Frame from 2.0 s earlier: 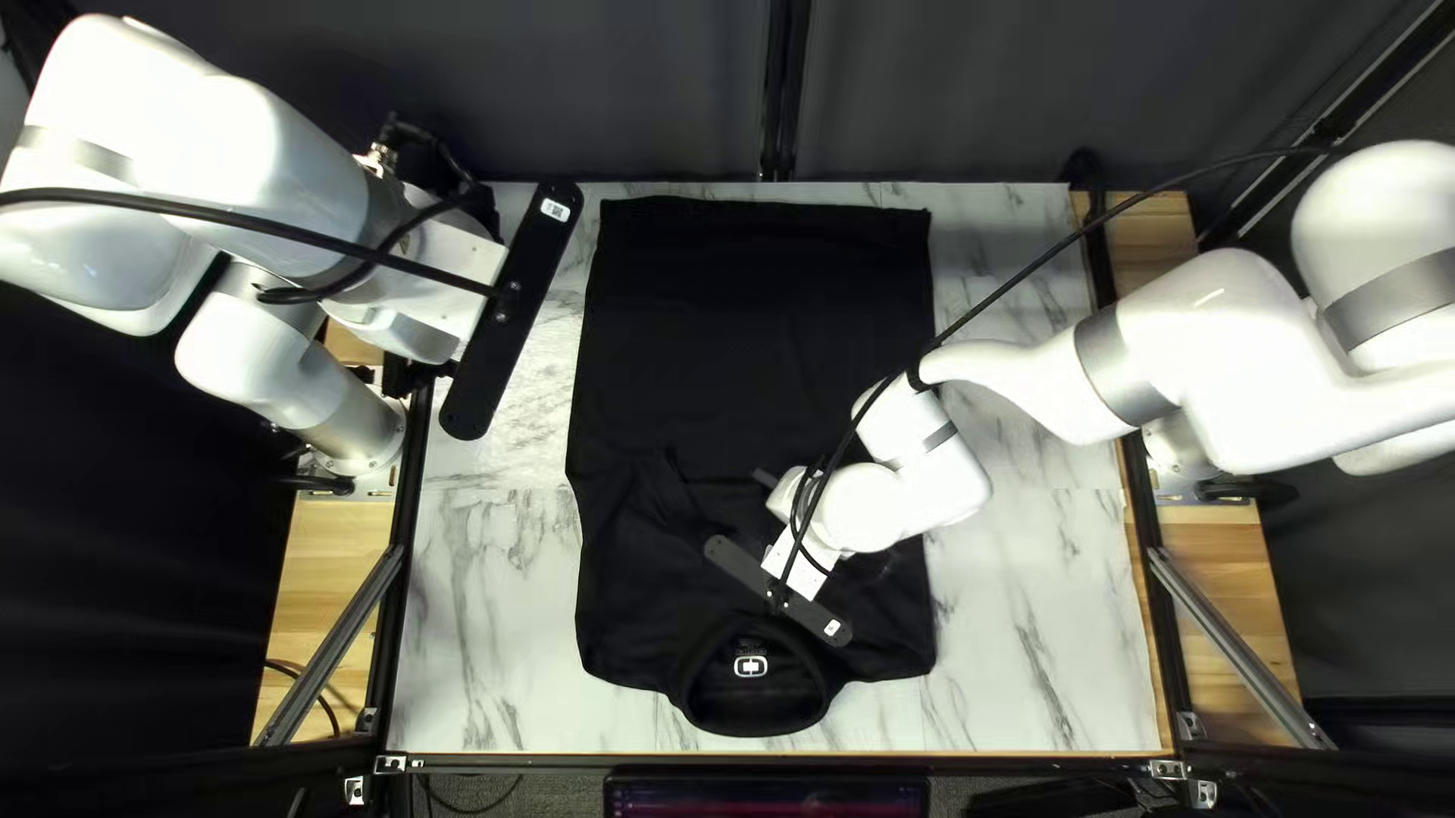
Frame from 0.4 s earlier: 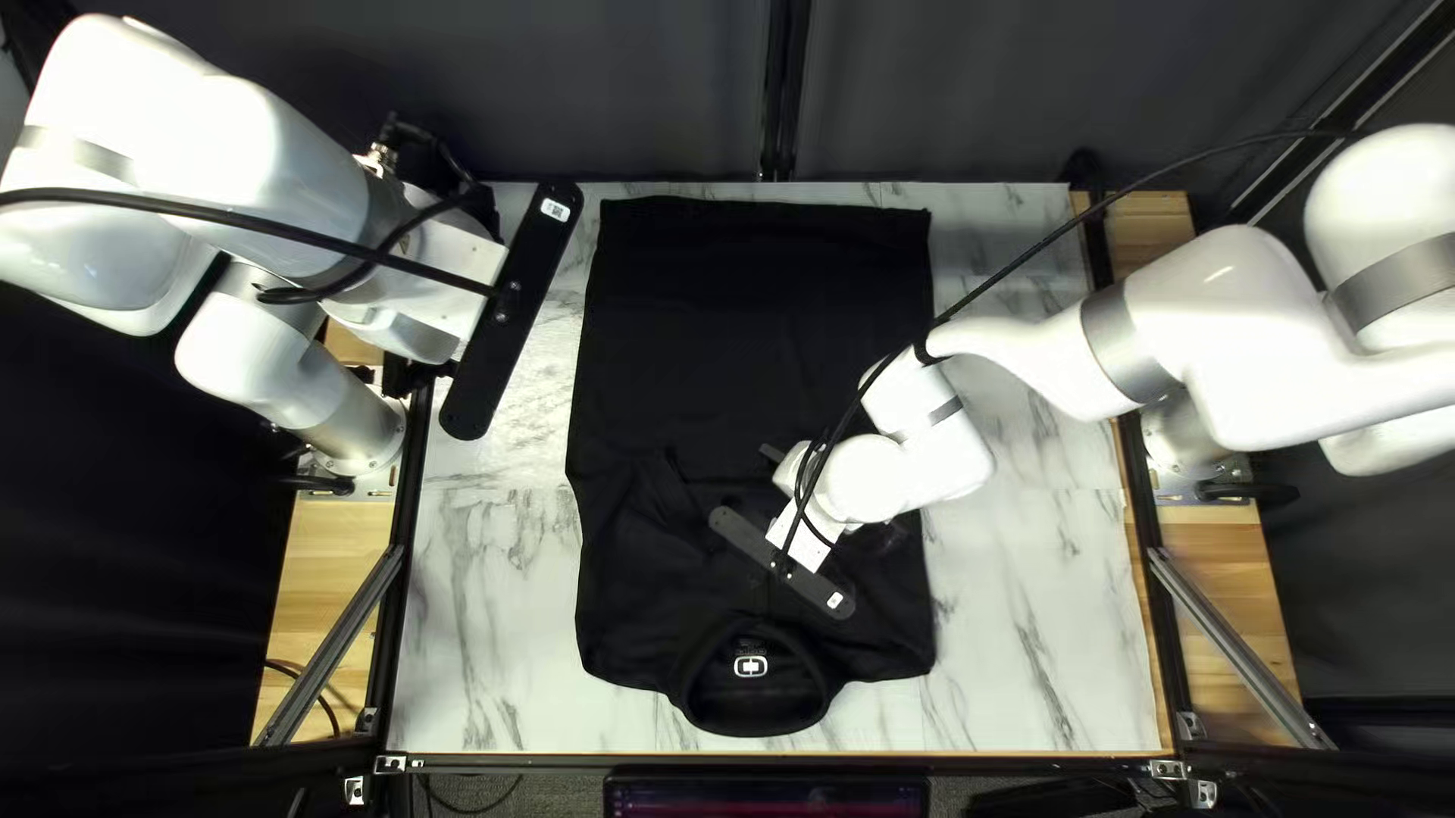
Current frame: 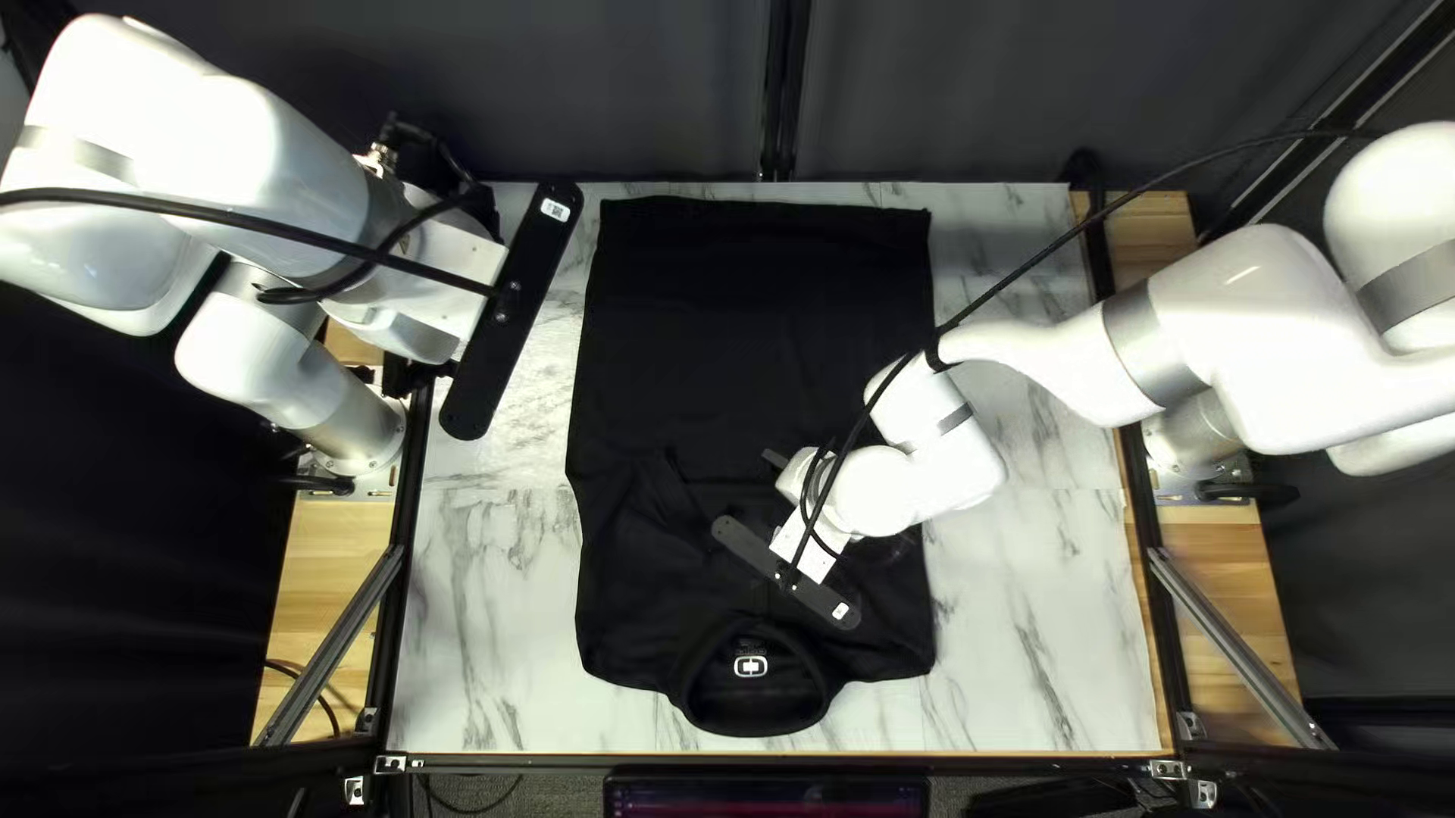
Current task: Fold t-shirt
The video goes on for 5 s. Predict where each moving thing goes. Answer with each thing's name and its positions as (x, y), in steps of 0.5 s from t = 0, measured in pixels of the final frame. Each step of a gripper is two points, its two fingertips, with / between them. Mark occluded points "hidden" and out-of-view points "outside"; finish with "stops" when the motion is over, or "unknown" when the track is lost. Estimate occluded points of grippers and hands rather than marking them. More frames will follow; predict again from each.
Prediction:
left gripper: (487, 259)/(441, 364) (487, 259)/(441, 364) (487, 259)/(441, 364) (487, 259)/(441, 364) (487, 259)/(441, 364) (487, 259)/(441, 364) (487, 259)/(441, 364) (487, 259)/(441, 364) (493, 269)/(447, 374) (536, 439)/(484, 532) (570, 565)/(524, 640)
right gripper: (764, 452)/(823, 495) (755, 448)/(814, 491) (762, 457)/(821, 500) (764, 455)/(824, 500) (797, 421)/(858, 470) (861, 349)/(925, 406) (872, 320)/(936, 381) (883, 292)/(946, 357) (879, 288)/(946, 356) (888, 405)/(948, 473) (901, 510)/(948, 576)

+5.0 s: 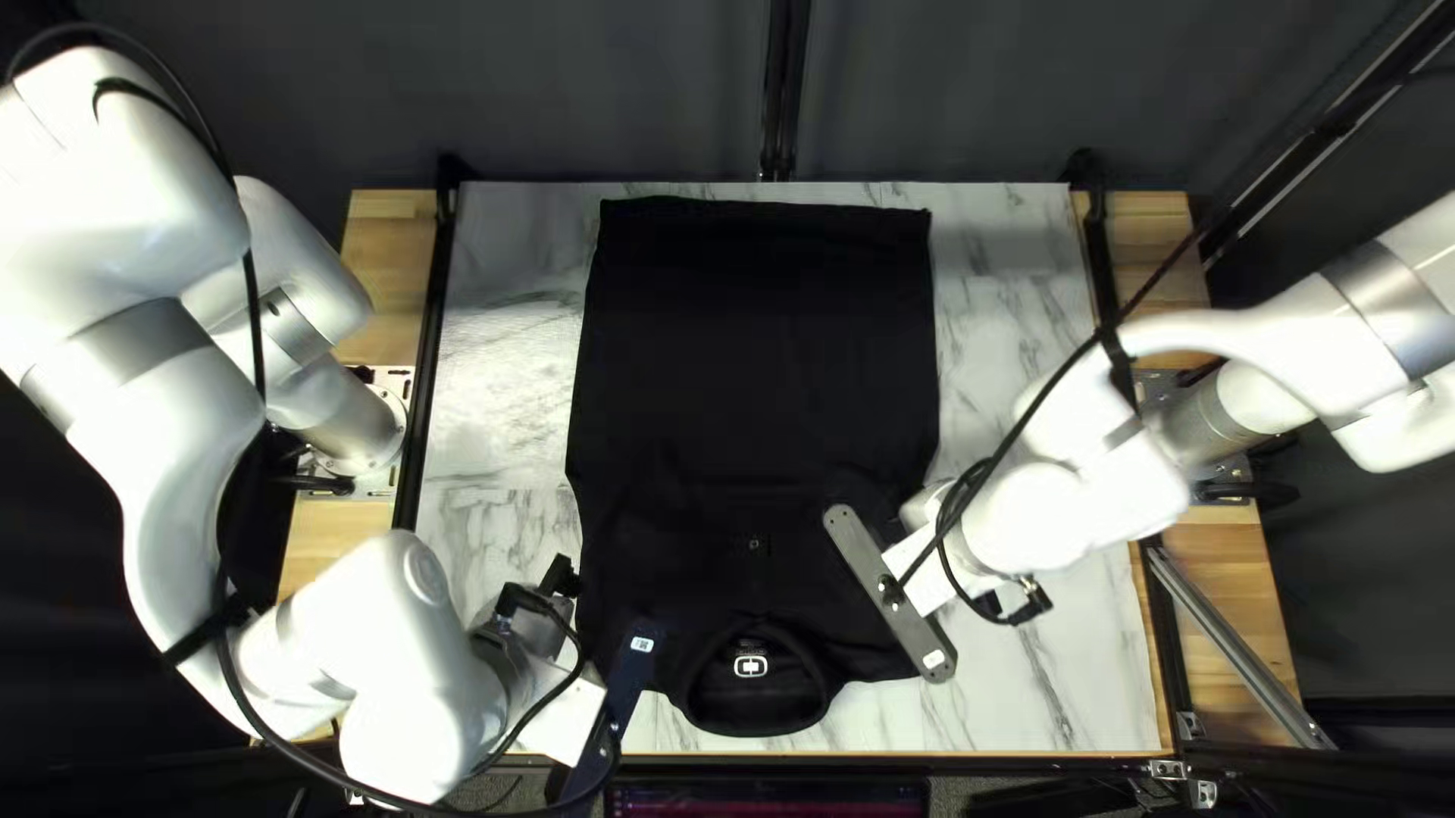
left gripper: (573, 575)/(527, 648) (587, 580)/(545, 653) (588, 606)/(548, 673) (592, 615)/(555, 681) (595, 623)/(560, 685) (596, 625)/(561, 686) (596, 623)/(561, 684) (596, 623)/(561, 684) (598, 629)/(564, 688) (608, 647)/(580, 699) (621, 644)/(601, 681)
right gripper: (903, 518)/(948, 584) (917, 545)/(957, 612) (926, 571)/(958, 639) (926, 589)/(952, 655) (917, 598)/(942, 662) (914, 617)/(935, 676) (906, 622)/(922, 671) (903, 642)/(910, 662) stops

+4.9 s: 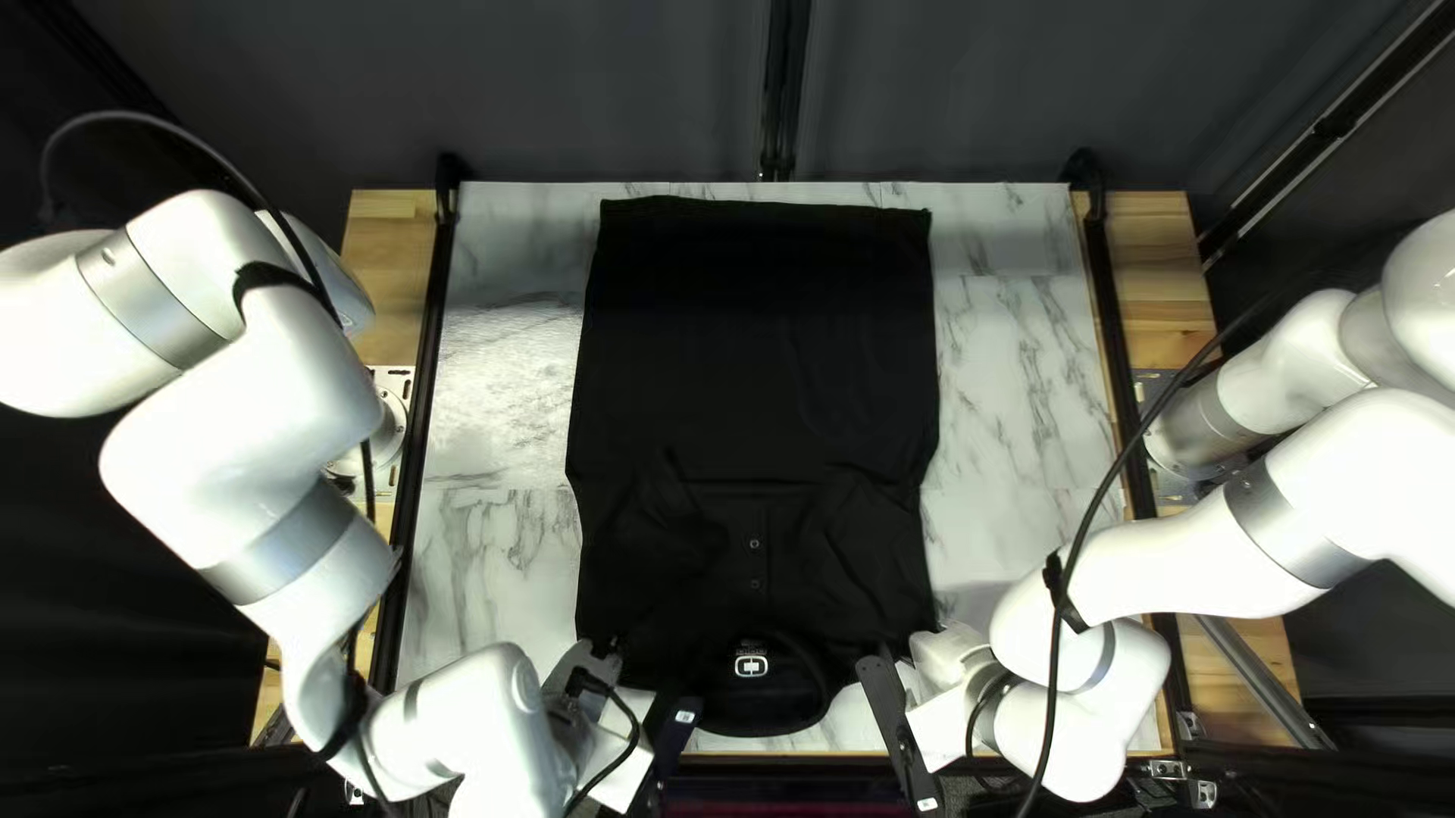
black polo t-shirt: (755, 454) (755, 454) (755, 454) (755, 453) (755, 444) (755, 423) (755, 400) (755, 386) (755, 371) (756, 354) (757, 342)
left gripper: (621, 643)/(598, 684) (623, 652)/(615, 666) (623, 648)/(618, 657) (622, 641)/(617, 650) (618, 614)/(614, 623) (612, 558)/(607, 568) (609, 486)/(605, 495) (611, 436)/(606, 446) (613, 394)/(608, 403) (618, 332)/(614, 341) (623, 276)/(621, 285)
right gripper: (903, 650)/(907, 659) (903, 650)/(907, 659) (905, 650)/(909, 659) (908, 647)/(912, 656) (911, 629)/(915, 638) (915, 587)/(917, 596) (916, 527)/(918, 536) (914, 487)/(916, 496) (917, 453)/(919, 462) (919, 402)/(921, 411) (916, 352)/(919, 361)

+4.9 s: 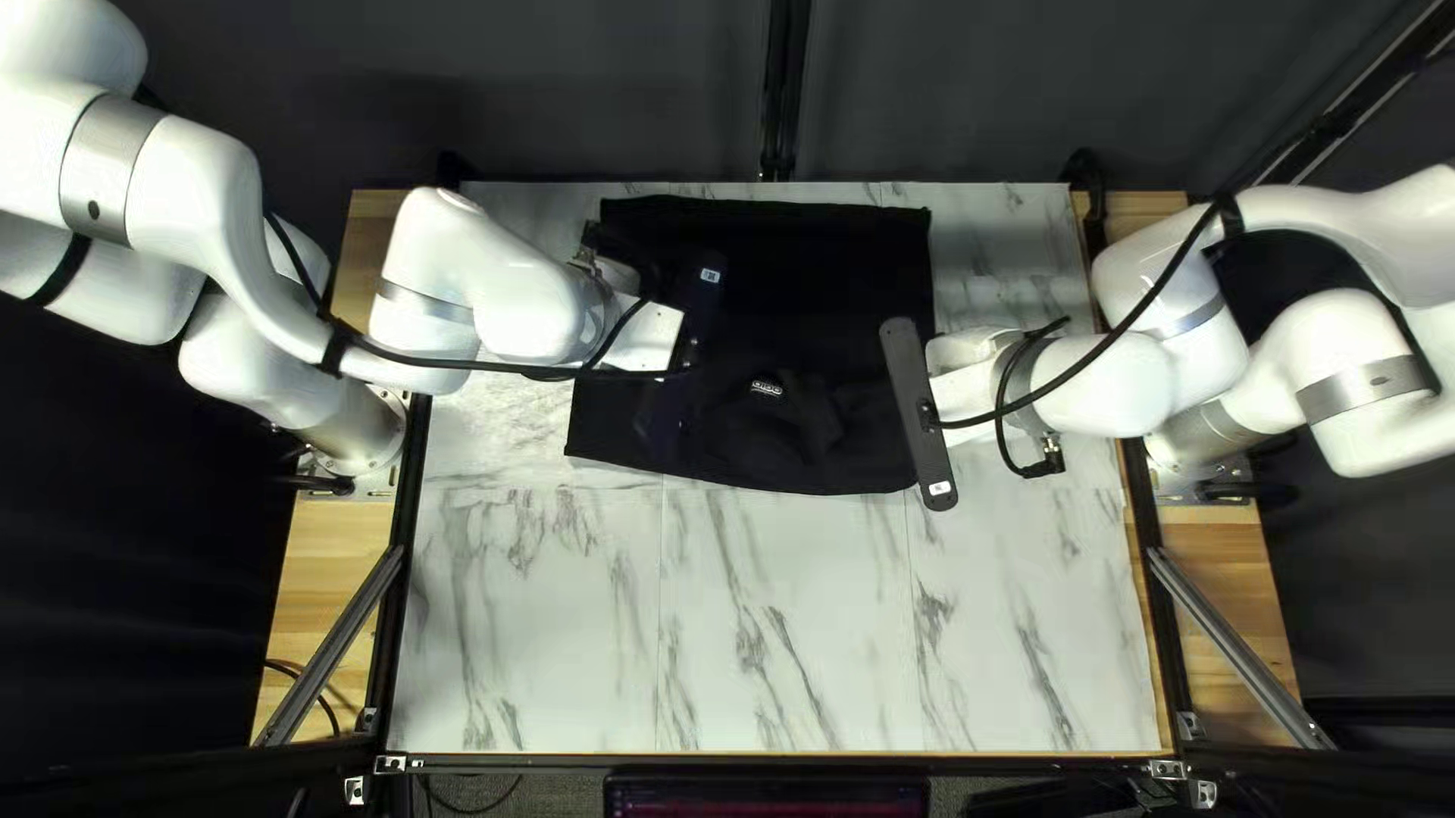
left gripper: (623, 280)/(621, 289) (623, 263)/(621, 272) (623, 247)/(621, 256) (623, 235)/(621, 245) (624, 227)/(622, 237) (628, 225)/(625, 234) (631, 223)/(628, 237) (638, 210)/(629, 252) (639, 208)/(626, 272) (643, 230)/(625, 305) (643, 232)/(625, 307)
right gripper: (916, 361)/(918, 370) (917, 324)/(919, 333) (918, 286)/(920, 295) (918, 261)/(921, 270) (916, 247)/(918, 256) (909, 238)/(911, 247) (904, 228)/(908, 243) (902, 207)/(912, 254) (895, 200)/(910, 269) (878, 213)/(894, 290) (878, 214)/(894, 291)

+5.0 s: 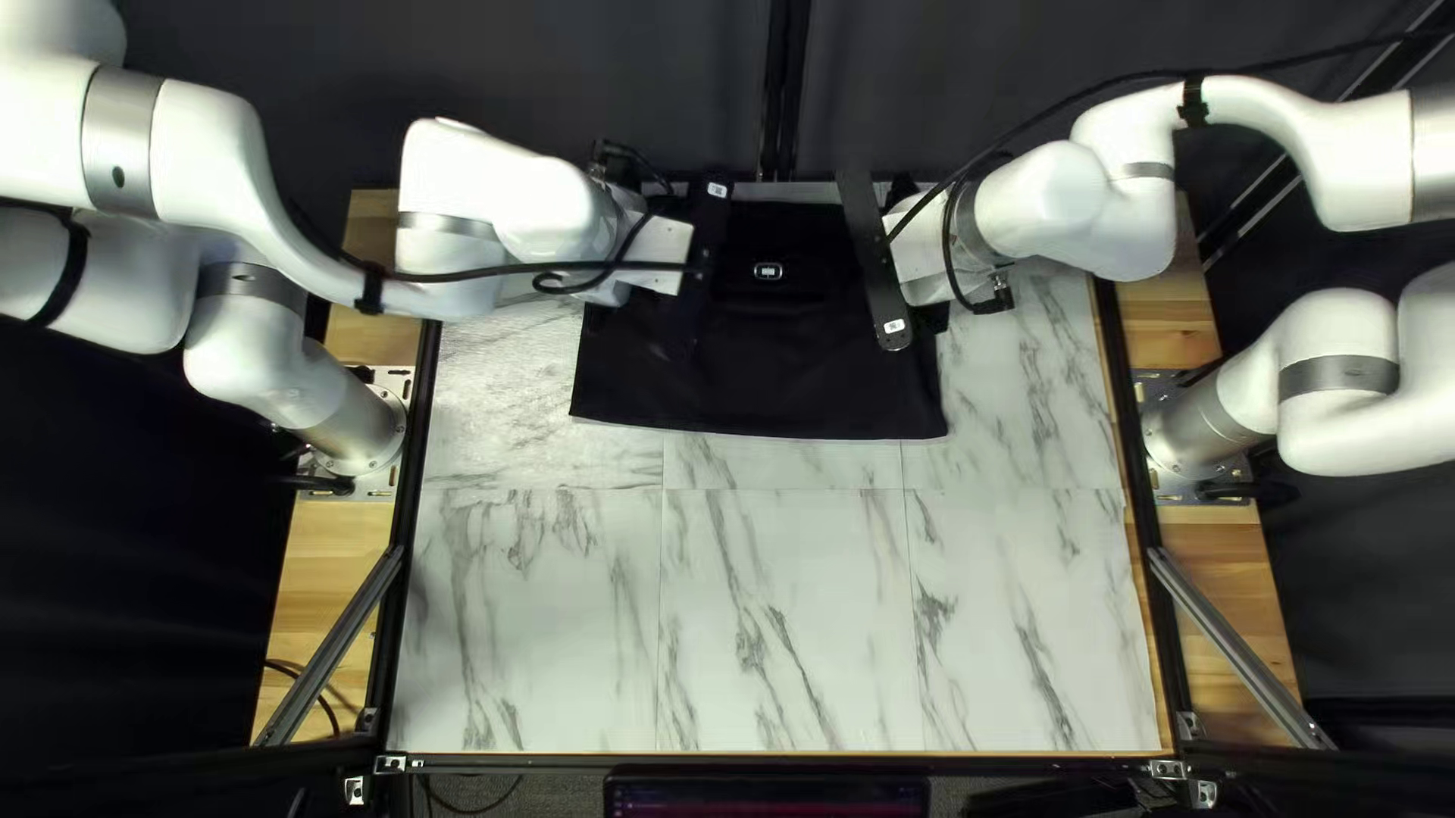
left gripper: (643, 232)/(625, 307) (574, 209)/(553, 293) (542, 199)/(519, 289) stops
right gripper: (878, 214)/(894, 291) (878, 214)/(894, 291) (878, 214)/(894, 291) (856, 224)/(872, 295) (831, 235)/(847, 299) (816, 222)/(832, 282) (810, 214)/(827, 267) (806, 224)/(818, 260) (787, 252)/(794, 270) (779, 256)/(784, 265) (777, 218)/(781, 228)

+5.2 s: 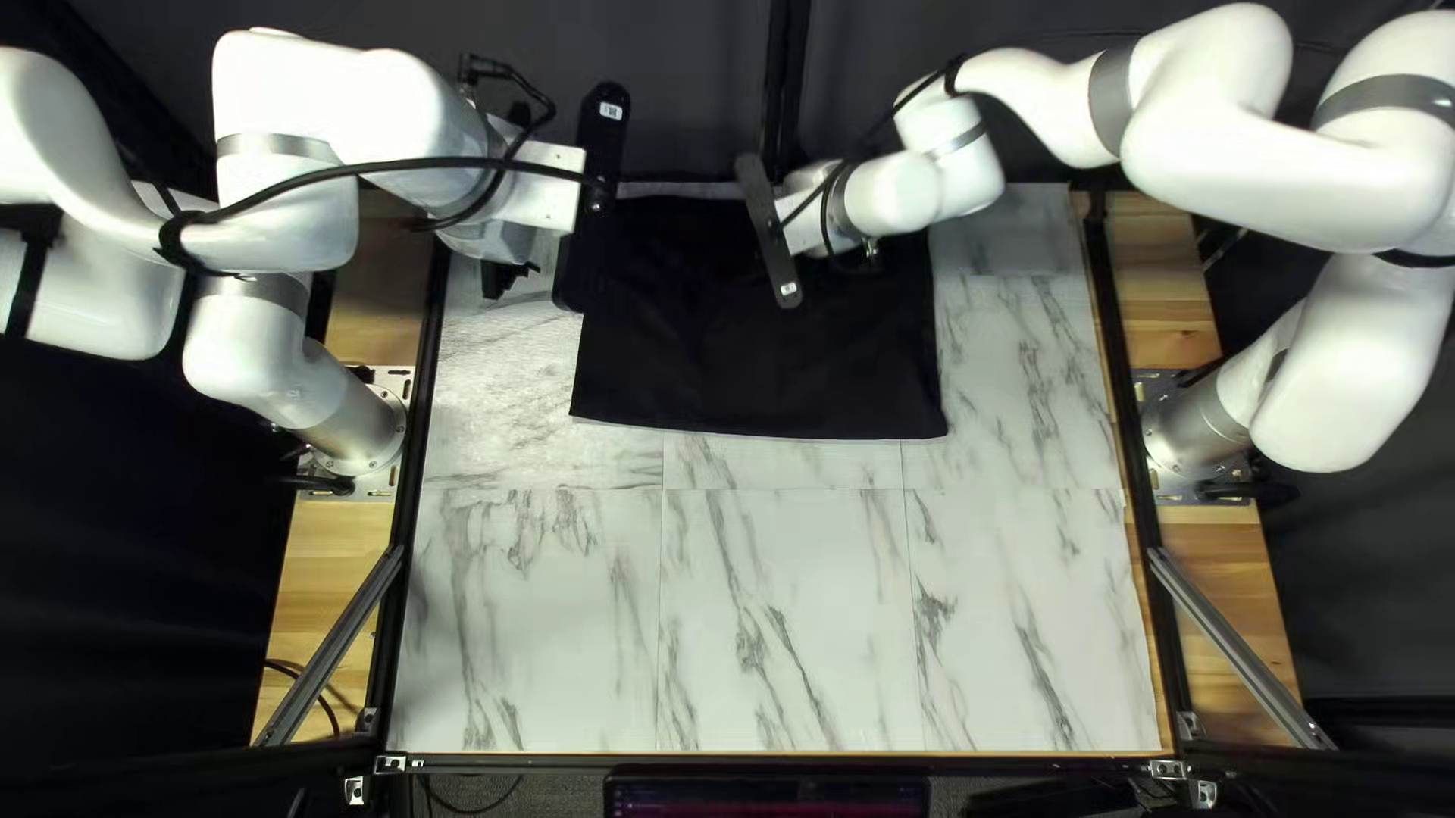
right gripper: (775, 204)/(780, 214) (773, 207)/(778, 216) (742, 247)/(747, 256) (739, 237)/(744, 246) (745, 195)/(750, 204) (738, 200)/(743, 209) (721, 213)/(725, 222) (729, 207)/(733, 216) (736, 221)/(741, 231) (728, 208)/(732, 217) (727, 195)/(731, 204)

